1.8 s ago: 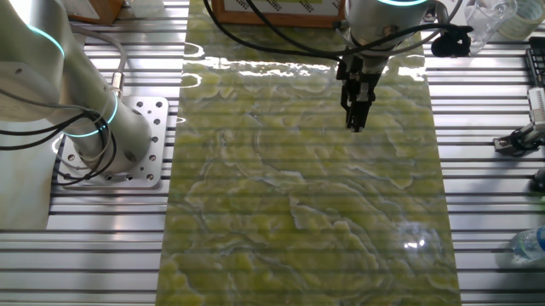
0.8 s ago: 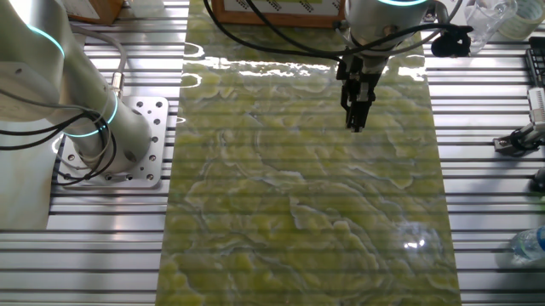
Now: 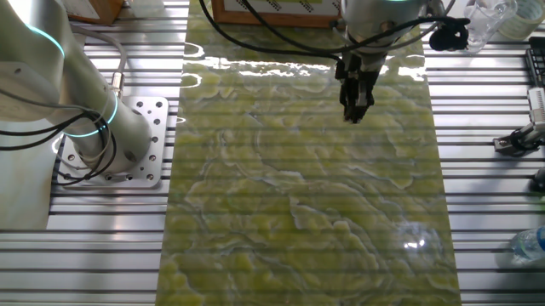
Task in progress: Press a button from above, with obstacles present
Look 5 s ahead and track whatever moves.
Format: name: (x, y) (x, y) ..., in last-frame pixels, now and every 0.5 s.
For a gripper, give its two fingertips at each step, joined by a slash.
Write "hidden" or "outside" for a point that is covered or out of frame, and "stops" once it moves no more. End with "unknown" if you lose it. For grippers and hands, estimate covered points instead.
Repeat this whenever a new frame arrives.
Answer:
black two-finger gripper: (349, 122)/(356, 122) (350, 110)/(366, 109) (350, 107)/(367, 106) (349, 94)/(367, 92) (339, 65)/(356, 59) (350, 43)/(365, 37) (351, 37)/(362, 32) (353, 33)/(359, 28) (352, 34)/(358, 29) (344, 18)/(349, 15) outside

